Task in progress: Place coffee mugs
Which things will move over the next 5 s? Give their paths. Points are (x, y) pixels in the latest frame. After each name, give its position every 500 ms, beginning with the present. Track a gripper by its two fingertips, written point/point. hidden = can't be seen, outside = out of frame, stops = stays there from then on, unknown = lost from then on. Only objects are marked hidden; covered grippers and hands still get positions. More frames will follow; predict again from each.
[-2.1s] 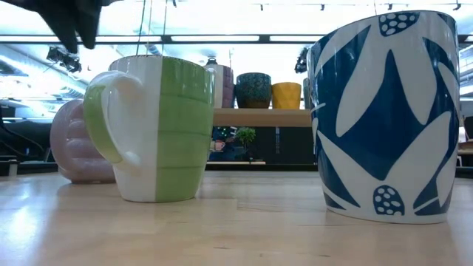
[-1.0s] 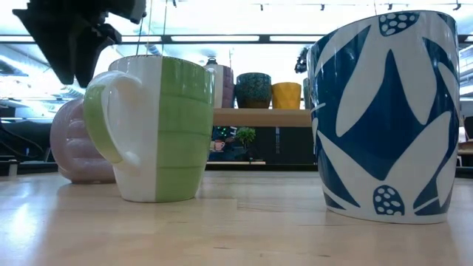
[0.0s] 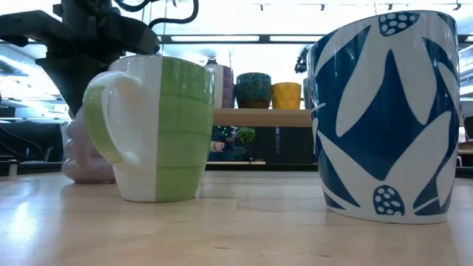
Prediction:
pink ribbed mug: (96, 143) (144, 133) (205, 124) (236, 129) (237, 140) (234, 145) stops
robot's left gripper: (102, 125)/(85, 123) (135, 115)/(131, 115) (196, 106)/(193, 106) (230, 115)/(227, 114) (219, 130)/(216, 129) (230, 128)/(223, 127) (216, 92)/(212, 86) (230, 42)/(232, 32) outside outside outside
robot's right gripper: outside outside outside outside outside outside outside outside outside (246, 2)/(244, 13) (209, 62)/(213, 75)

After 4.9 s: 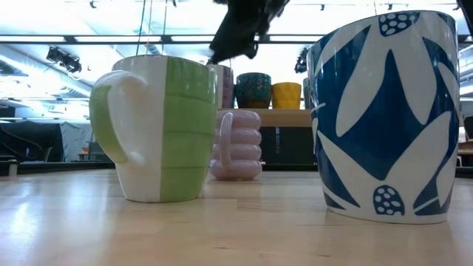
pink ribbed mug: (234, 145) (234, 145) (234, 145) (234, 145) (236, 145) (241, 146) (242, 146) (244, 146) (247, 145) (248, 133) (253, 108)
robot's left gripper: outside outside (141, 8)/(141, 7) (145, 7)/(145, 6) (145, 7)/(145, 6) (145, 7)/(145, 6) (145, 7)/(145, 6) (145, 6)/(145, 5) outside outside outside
robot's right gripper: (210, 51)/(212, 64) (213, 78)/(220, 87) (221, 99)/(229, 107) (210, 94)/(218, 103) (211, 109)/(220, 117) (229, 122)/(237, 128) (234, 125)/(240, 130) (235, 126)/(239, 130) (237, 126)/(238, 128) (235, 111)/(236, 113) (246, 82)/(246, 84)

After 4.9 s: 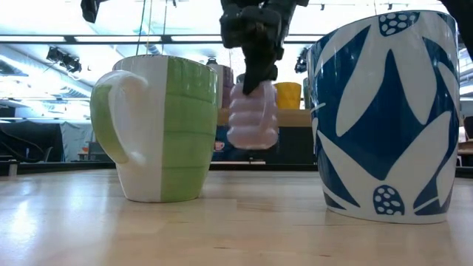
pink ribbed mug: (253, 116) (251, 78) (254, 75) (258, 73) (259, 65) (277, 77) (295, 73) hidden hidden hidden hidden
robot's left gripper: outside outside outside (149, 2)/(149, 2) (154, 5)/(154, 4) stops
robot's right gripper: (245, 91)/(245, 94) (244, 56)/(245, 58) (251, 52)/(252, 54) (252, 54)/(253, 55) (253, 41)/(254, 43) (270, 63)/(271, 64) (289, 56)/(289, 57) (314, 59)/(314, 60) (332, 70)/(331, 72) (331, 76)/(331, 78) (333, 78)/(333, 81)

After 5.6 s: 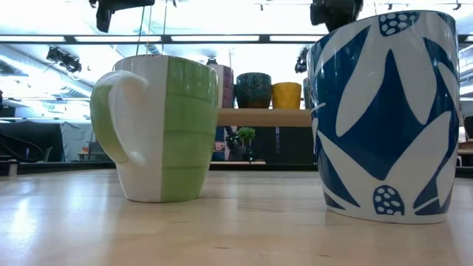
blue and white floral mug: (385, 117) (385, 117) (385, 117) (385, 117) (385, 117) (385, 117) (385, 117) (385, 117) (385, 117) (394, 117) (402, 117)
robot's left gripper: (156, 1)/(156, 1) (155, 0)/outside outside (127, 4)/(126, 2) (140, 12)/(140, 10) (156, 24)/(156, 22) (162, 23)/(162, 22) (161, 24)/(162, 23) (158, 29)/(159, 27) stops
robot's right gripper: (327, 56)/(329, 60) (318, 36)/(319, 41) (317, 22)/(317, 29) outside outside outside outside outside/(363, 8) outside (270, 45)/(264, 60) (301, 103)/(290, 114)

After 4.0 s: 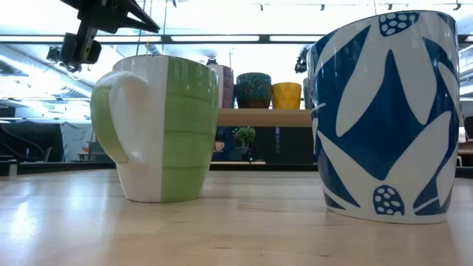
blue and white floral mug: (385, 117) (394, 117) (402, 117) (421, 117) (444, 117) (457, 117) (462, 118) (467, 118) stops
robot's left gripper: (158, 29)/(159, 27) (158, 30)/(158, 29) (158, 30)/(158, 29) (158, 30)/(158, 29) (154, 26)/(154, 24) (154, 25)/(155, 24) (154, 25)/(155, 24) (154, 25)/(155, 24) (155, 26)/(155, 24) (155, 26)/(155, 24) outside
robot's right gripper: outside (270, 45)/(264, 60) (301, 103)/(290, 114) (363, 109)/(343, 120) (443, 99)/(410, 114) outside outside outside outside outside outside

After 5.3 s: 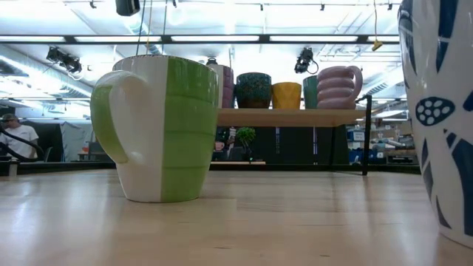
blue and white floral mug: (467, 118) (467, 118) (465, 117) (463, 116) (419, 92) (379, 74) (346, 68) (313, 62) (294, 64) (296, 78) (297, 86)
robot's left gripper: outside outside outside outside outside outside outside (182, 7)/(182, 6) (187, 21)/(187, 20) (189, 28)/(189, 27) (189, 26)/(189, 25)
robot's right gripper: outside outside outside outside outside (369, 59)/(361, 62) (316, 55)/(313, 57) (299, 44)/(297, 45) (299, 59)/(297, 60) (303, 72)/(301, 73) (303, 84)/(300, 84)

